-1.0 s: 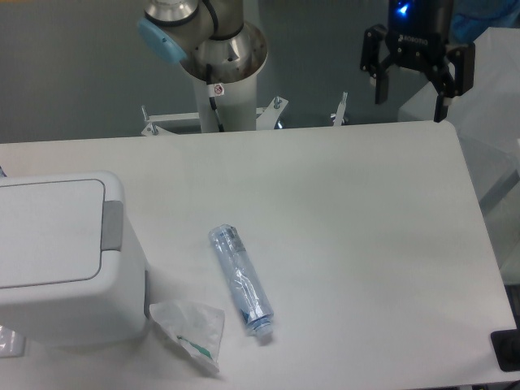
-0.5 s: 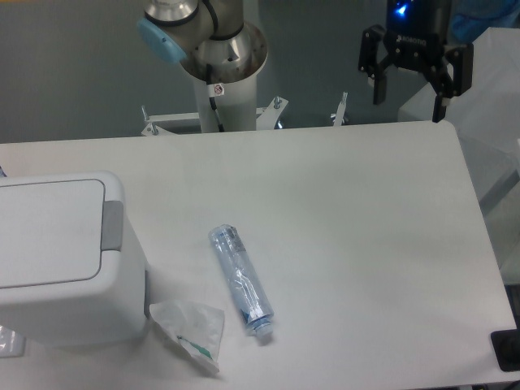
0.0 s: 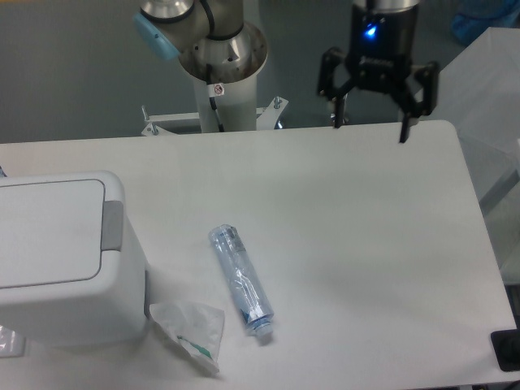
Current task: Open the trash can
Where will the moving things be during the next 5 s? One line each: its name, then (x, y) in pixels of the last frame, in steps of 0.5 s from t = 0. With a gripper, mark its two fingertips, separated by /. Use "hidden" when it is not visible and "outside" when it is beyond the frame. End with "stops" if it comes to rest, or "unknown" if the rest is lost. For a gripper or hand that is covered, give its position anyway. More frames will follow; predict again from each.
gripper: (399, 140)/(338, 127) (328, 179)/(261, 173) (236, 206)/(170, 200) (191, 222)/(125, 218) (175, 231)/(109, 226) (176, 232)/(111, 227) (177, 234)/(113, 230) (178, 236)/(114, 232) stops

